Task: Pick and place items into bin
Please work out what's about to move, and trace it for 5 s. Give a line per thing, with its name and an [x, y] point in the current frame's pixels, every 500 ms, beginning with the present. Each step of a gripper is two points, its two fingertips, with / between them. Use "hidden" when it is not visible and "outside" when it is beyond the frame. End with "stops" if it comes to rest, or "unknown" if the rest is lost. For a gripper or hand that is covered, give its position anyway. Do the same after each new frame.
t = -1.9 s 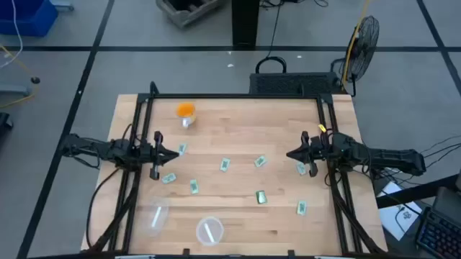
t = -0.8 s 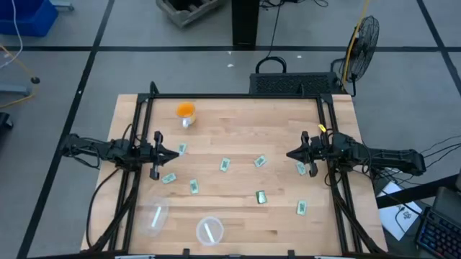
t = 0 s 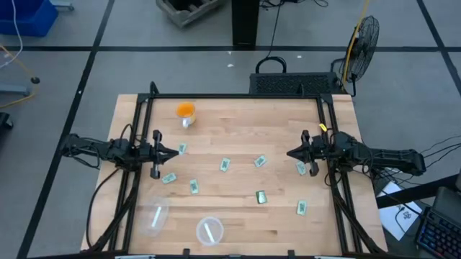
robot's left gripper: [179, 152]/[179, 154] [174, 144]/[174, 146] [173, 135]/[174, 136] [172, 132]/[173, 133] [174, 134]/[175, 135] stops
robot's right gripper: [287, 155]/[287, 155] [289, 148]/[289, 148] [289, 146]/[289, 146] [285, 145]/[287, 138] [290, 159]/[293, 155] [296, 163]/[300, 160] [300, 162]/[305, 158] [299, 165]/[303, 161] [298, 167]/[302, 163] [299, 165]/[301, 163] [295, 162]/[295, 162]

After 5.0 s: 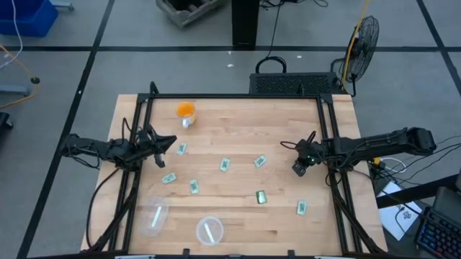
green and white packet: hidden [276, 176] [257, 193] [235, 208] [223, 214] [214, 220] [212, 224] [211, 228] stops
robot's left gripper: [176, 137]/[177, 138] [176, 137]/[177, 138] [176, 136]/[176, 137] [174, 133]/[174, 135] [173, 133]/[173, 134] [173, 133]/[173, 134] [174, 134]/[174, 134] [174, 134]/[174, 135] [175, 138]/[175, 139] [181, 136]/[182, 137] [208, 136]/[209, 139]
robot's right gripper: [295, 162]/[295, 162] [272, 167]/[272, 167] [251, 185]/[251, 185] [227, 210]/[227, 210] [211, 218]/[211, 218] [211, 220]/[211, 220] [206, 222]/[206, 222] [209, 224]/[207, 220] [222, 201]/[219, 195] [267, 154]/[267, 149] [271, 157]/[271, 152]

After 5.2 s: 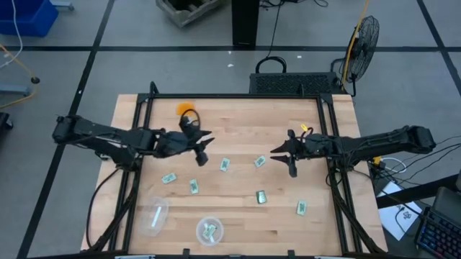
robot's left gripper: [212, 131]/[215, 137] [214, 130]/[218, 137] [176, 133]/[182, 137] [176, 145]/[182, 148] [175, 152]/[181, 155] [174, 150]/[180, 154] [175, 150]/[181, 153] [174, 151]/[180, 154] [178, 153]/[178, 153] [182, 171]/[182, 171] [156, 208]/[156, 208]

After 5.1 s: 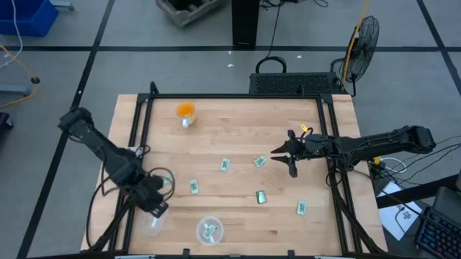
robot's left gripper: [151, 212]/[151, 212] [150, 214]/[151, 215] [149, 210]/[152, 212] [156, 219]/[159, 220] [168, 201]/[168, 201] [168, 181]/[169, 181] [164, 181]/[168, 185] [162, 180]/[165, 185] [164, 181]/[168, 186] stops

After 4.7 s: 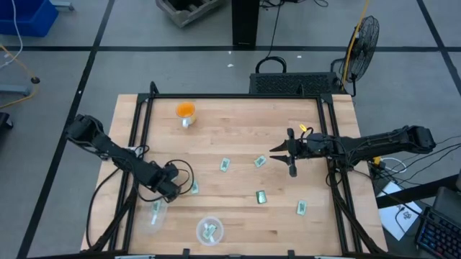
robot's left gripper: [164, 181]/[167, 185] [168, 183]/[169, 183] [177, 191]/[177, 192] [158, 210]/[158, 210] [155, 210]/[155, 210] [155, 213]/[155, 214] [157, 209]/[160, 210] [160, 208]/[164, 209] [178, 180]/[181, 183] [184, 165]/[186, 168] [185, 161]/[187, 165]
robot's right gripper: [270, 155]/[270, 151] [270, 155]/[270, 151] [270, 155]/[270, 151] [270, 156]/[270, 151] [270, 156]/[270, 151] [270, 156]/[270, 151] [270, 156]/[270, 151] [270, 155]/[270, 151] [270, 164]/[269, 159] [293, 200]/[290, 197] [301, 201]/[301, 198]

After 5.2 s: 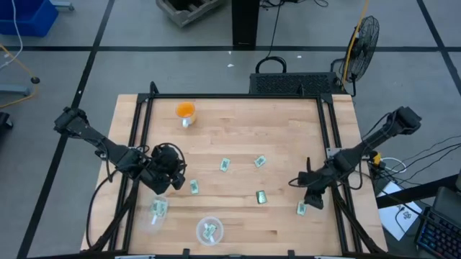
green and white packet: [302, 208] [301, 208] [296, 205] [287, 194] [277, 184] [263, 184] [242, 199] [221, 215] [218, 224] [219, 229] [216, 228]
robot's left gripper: [185, 161]/[187, 165] [185, 161]/[187, 165] [185, 161]/[187, 165] [185, 160]/[188, 164] [185, 159]/[188, 163] [185, 159]/[188, 162] [186, 153]/[189, 156] stops
robot's right gripper: [305, 204]/[305, 201] [304, 206]/[307, 204] [304, 205]/[306, 204] [302, 201]/[302, 201] [281, 189]/[281, 189] [270, 176]/[270, 176] [244, 186]/[244, 186] [221, 214]/[221, 214] [220, 223]/[220, 223] stops

